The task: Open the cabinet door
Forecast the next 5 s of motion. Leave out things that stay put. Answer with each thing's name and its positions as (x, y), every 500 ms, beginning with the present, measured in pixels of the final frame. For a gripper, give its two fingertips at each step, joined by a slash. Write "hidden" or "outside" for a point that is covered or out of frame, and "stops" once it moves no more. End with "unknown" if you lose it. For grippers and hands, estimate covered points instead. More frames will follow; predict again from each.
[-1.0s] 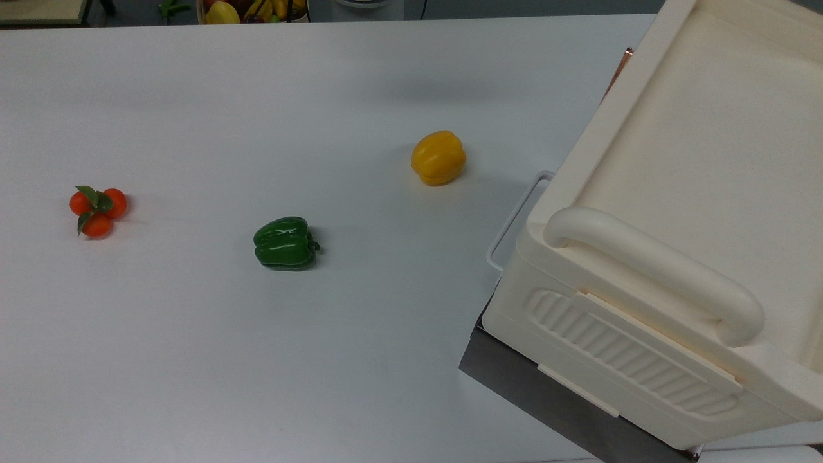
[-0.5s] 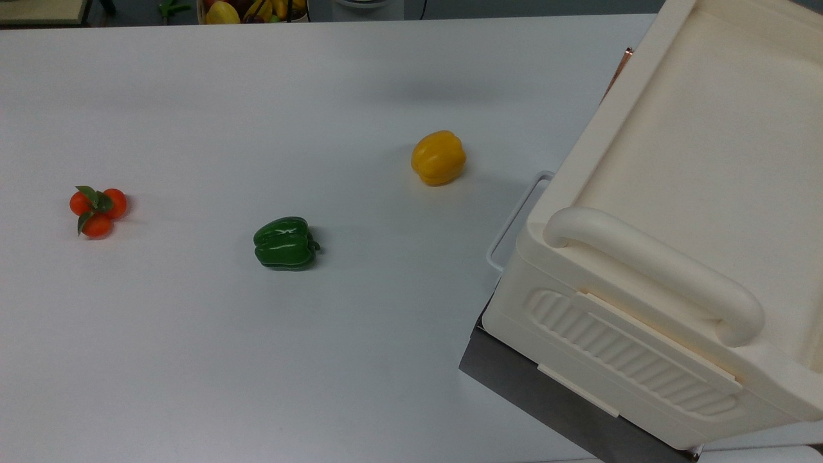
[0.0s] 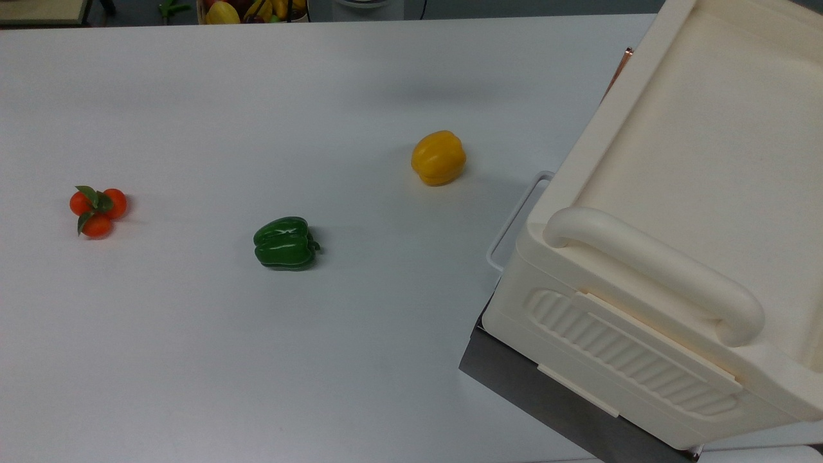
cream cabinet door with copper handle: (586, 143) (586, 143) (586, 143) (586, 143) (586, 143) (586, 143) (586, 143) (586, 143) (586, 143) (583, 140) (567, 136)
gripper: outside (358, 10)/outside (432, 26)/outside (521, 38)/(549, 11) (574, 59)/(590, 43) (605, 64)/(616, 51) (617, 74)/(628, 62) (618, 80)/(629, 68) (623, 77)/(629, 70) (616, 75)/(622, 68) (589, 64)/(596, 57)

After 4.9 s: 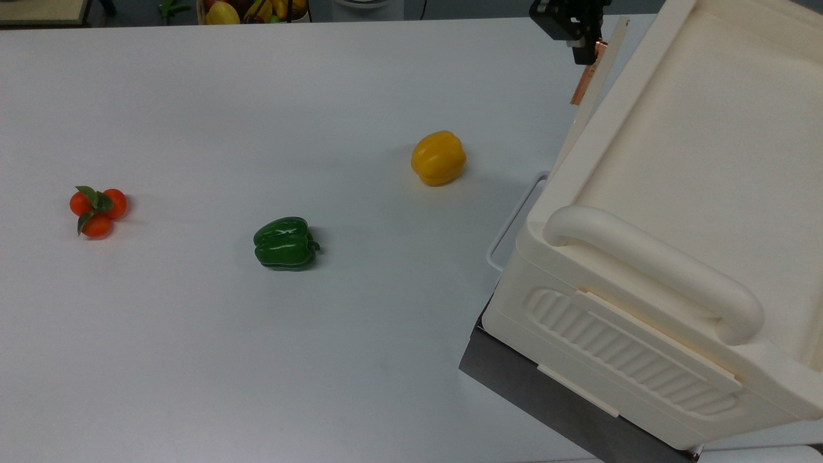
cream cabinet door with copper handle: (571, 136) (558, 134) (543, 133) (524, 133) (495, 141) (466, 151) (444, 163) (428, 180) (420, 187) stops
gripper: (593, 66)/(599, 59) (571, 59)/(578, 52) (543, 53)/(550, 46) (516, 51)/(523, 44) (450, 65)/(456, 61) (386, 88)/(404, 78) (340, 101)/(362, 92) (297, 131)/(325, 123) (270, 136)/(306, 128) (233, 131)/(288, 121) (197, 94)/(284, 79)

